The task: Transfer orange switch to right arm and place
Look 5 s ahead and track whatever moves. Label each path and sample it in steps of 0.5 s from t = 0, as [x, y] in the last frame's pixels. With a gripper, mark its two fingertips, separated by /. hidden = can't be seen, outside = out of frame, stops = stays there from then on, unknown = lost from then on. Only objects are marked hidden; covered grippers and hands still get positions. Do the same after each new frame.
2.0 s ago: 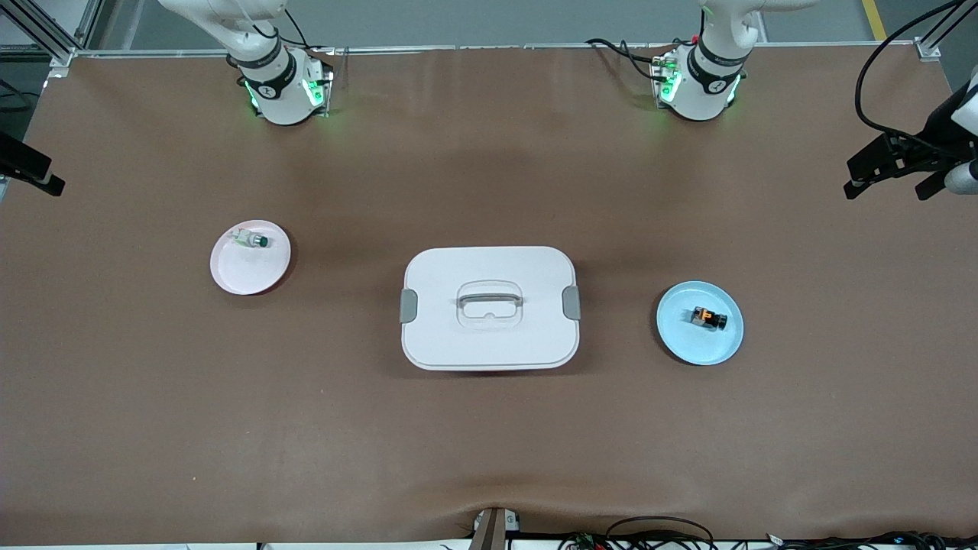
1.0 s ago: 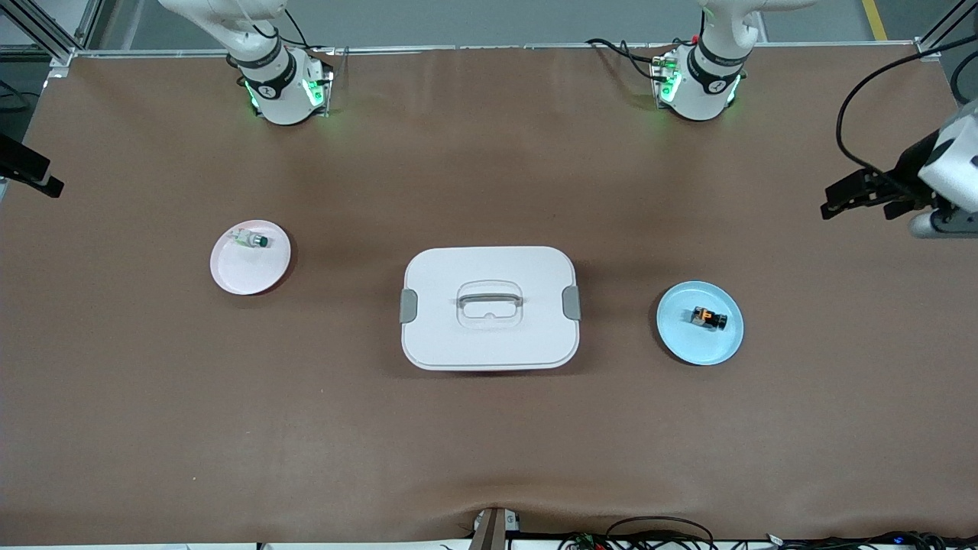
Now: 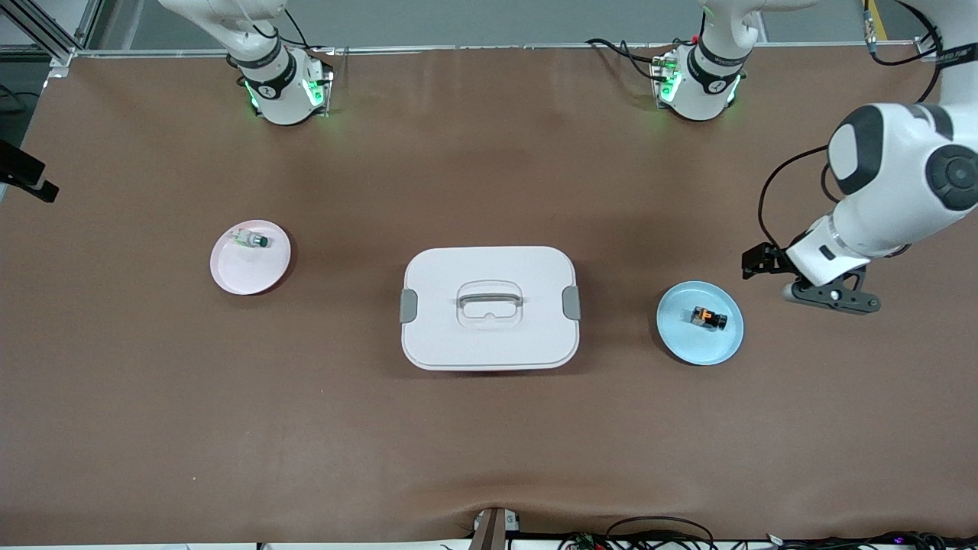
orange and black switch: [709, 319] [709, 319] [709, 319] [709, 319] hidden hidden hidden hidden [698, 306] [664, 274] [587, 245]
robot's left gripper: [746, 276]/[795, 285] [722, 295]/[767, 308] [698, 299]/[740, 313] [695, 304]/[736, 320] [688, 311]/[728, 325] [687, 316]/[726, 330] [688, 320]/[723, 330] [690, 324]/[721, 330] [696, 320]/[729, 319] [673, 285]/[706, 274] [570, 238]/[601, 223]

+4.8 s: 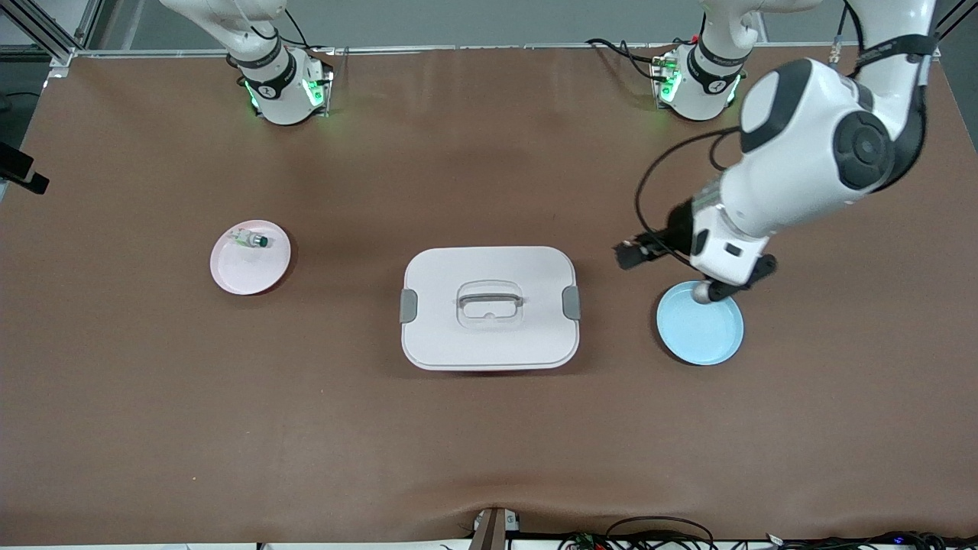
orange and black switch: [627, 251] [533, 237] [438, 224] [404, 205] [383, 202] [368, 197] stops
robot's left gripper: [621, 263]/[652, 249] [505, 222]/[534, 207] [433, 243]/[450, 224] [396, 222]/[407, 193] [371, 211]/[382, 178] [370, 218]/[382, 185] [366, 214]/[378, 182] stops
robot's right gripper: outside/[43, 187] [10, 176]/[70, 179] [66, 181]/[116, 177] [166, 199]/[198, 189] [263, 176]/[298, 164] [305, 171]/[341, 162] [339, 176]/[374, 173] [354, 186]/[389, 184] [353, 196]/[388, 195] [365, 206]/[389, 206] [373, 207]/[389, 206]

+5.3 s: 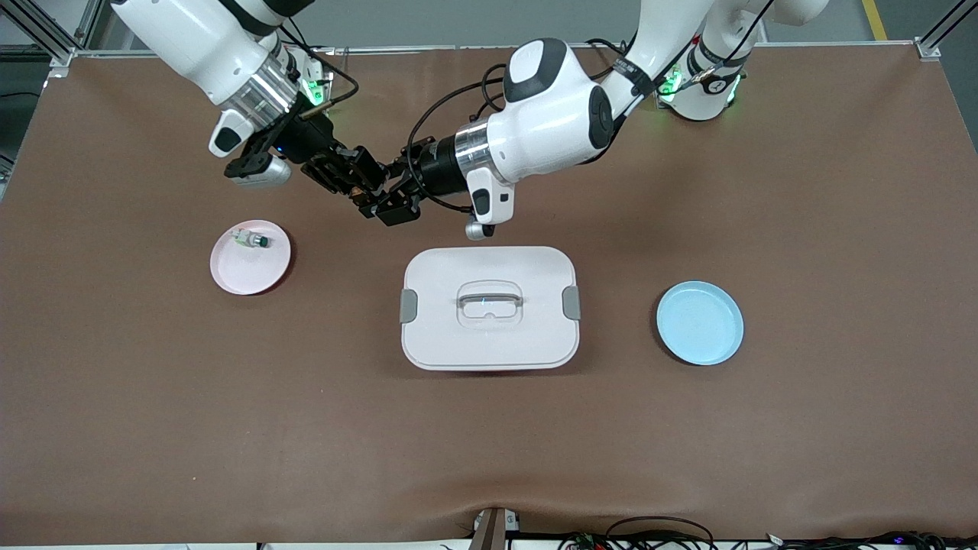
orange and black switch: [365, 192] [367, 192] [328, 202] [245, 219] [190, 240] [193, 253] [211, 263] [230, 268] [238, 271] [244, 273] [246, 273]
robot's left gripper: [363, 211]/[377, 177] [365, 218]/[384, 178] [406, 254]/[432, 224] [474, 285]/[504, 259] [564, 284]/[601, 260] [648, 284]/[691, 268] [731, 272]/[778, 267] [771, 274]/[821, 272] [801, 264]/[856, 262] [829, 261]/[887, 257] [840, 262]/[898, 257]
robot's right gripper: [373, 207]/[388, 206] [373, 206]/[389, 205] [334, 215]/[353, 208] [249, 233]/[268, 219] [190, 257]/[202, 238] [202, 268]/[210, 250] [221, 271]/[227, 254] [241, 276]/[246, 260] [246, 279]/[252, 264] [250, 281]/[256, 265] [240, 290]/[253, 256]

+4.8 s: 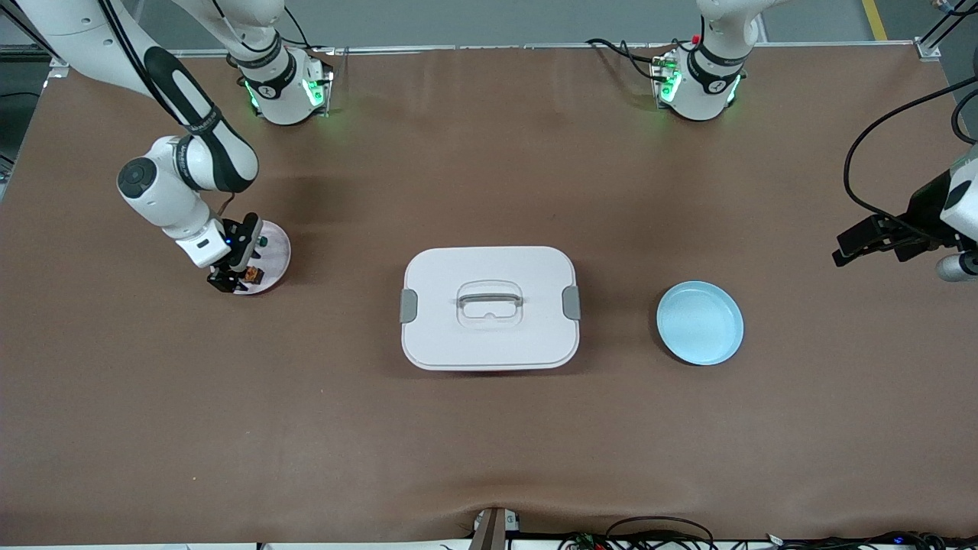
robot's left gripper: [838, 261]/[896, 257] [840, 262]/[898, 257] [831, 263]/[891, 258] [829, 258]/[889, 254] [837, 249]/[897, 244] [851, 215]/[914, 213] [864, 198]/[931, 196] [857, 196]/[923, 195] [855, 195]/[920, 194] stops
robot's right gripper: [243, 288]/[254, 260] [230, 287]/[244, 251] [194, 279]/[212, 239] [137, 260]/[163, 217] [67, 215]/[118, 186] [24, 203]/[89, 193] outside/[62, 191] outside/[51, 190] outside/[66, 190] outside/[61, 189] outside/[60, 180]

